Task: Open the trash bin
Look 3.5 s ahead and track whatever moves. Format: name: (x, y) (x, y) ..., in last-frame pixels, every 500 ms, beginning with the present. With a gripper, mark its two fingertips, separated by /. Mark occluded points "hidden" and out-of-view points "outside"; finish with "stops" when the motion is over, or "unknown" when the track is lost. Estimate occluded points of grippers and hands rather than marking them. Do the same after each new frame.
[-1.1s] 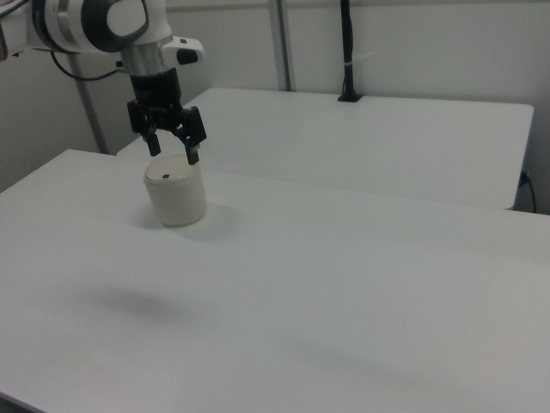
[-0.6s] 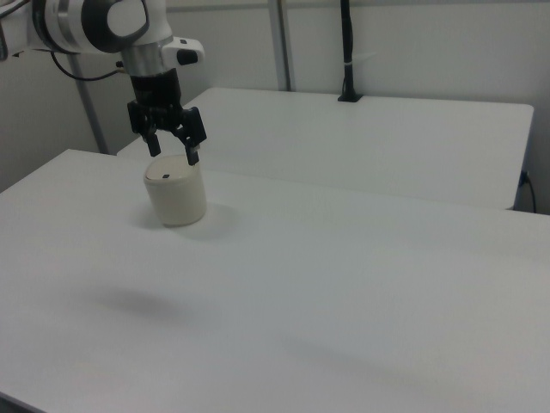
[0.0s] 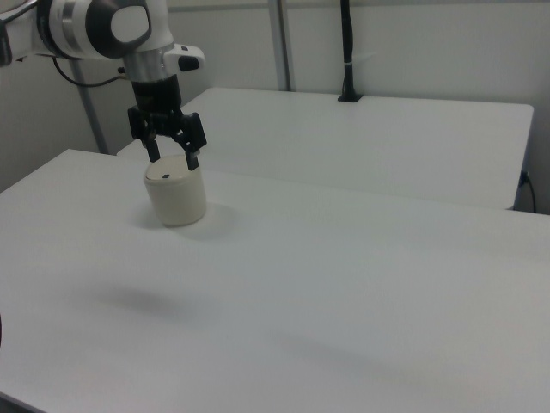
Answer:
cream trash bin lid: (171, 167) (171, 167) (171, 167) (171, 167) (171, 167) (169, 168) (169, 142) (169, 142)
gripper: (193, 168)/(158, 161) (184, 172)/(167, 171) (170, 163)/(169, 163) (169, 165)/(169, 165) (168, 166)/(168, 166) (166, 170)/(165, 170) (165, 144)/(163, 145) (177, 154)/(143, 153)

